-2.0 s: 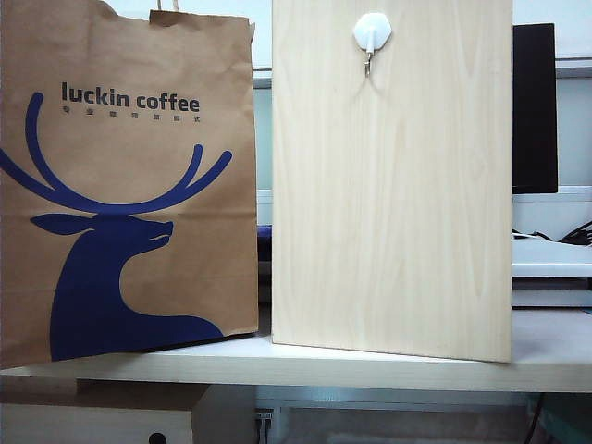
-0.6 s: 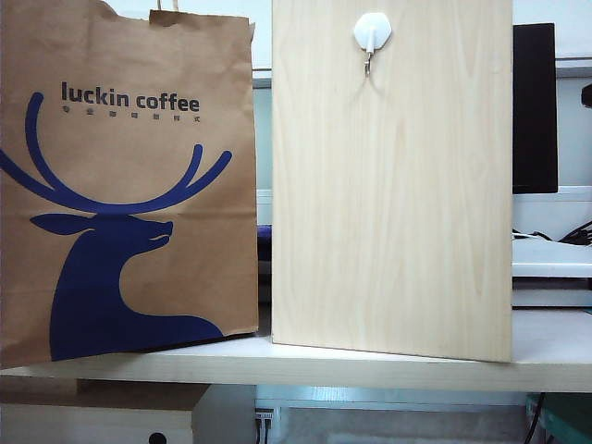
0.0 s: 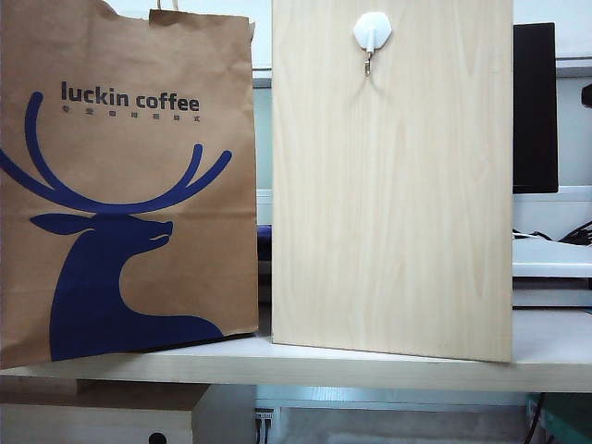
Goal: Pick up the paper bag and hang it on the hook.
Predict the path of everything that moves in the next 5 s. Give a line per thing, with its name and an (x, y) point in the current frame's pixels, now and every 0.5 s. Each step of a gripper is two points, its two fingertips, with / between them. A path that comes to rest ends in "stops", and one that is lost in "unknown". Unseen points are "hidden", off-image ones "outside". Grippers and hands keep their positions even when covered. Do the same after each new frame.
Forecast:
brown luckin coffee paper bag: (126, 178) (126, 178) (126, 178) (125, 178) (121, 175) (101, 160) (111, 180) (148, 197) (200, 201) (269, 214) (276, 241)

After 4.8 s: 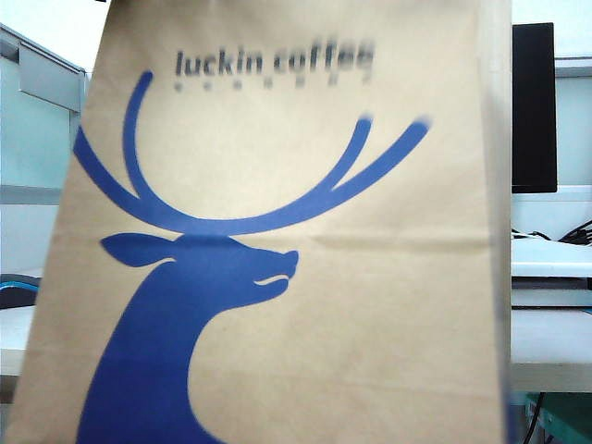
brown luckin coffee paper bag: (282, 220) (264, 275) (254, 342) (266, 398) (339, 423) (399, 438) stops
black robot gripper: outside outside outside (272, 111)/(268, 119) (271, 127)/(257, 150) (263, 144)/(253, 162) (202, 79)/(198, 86) outside outside outside outside

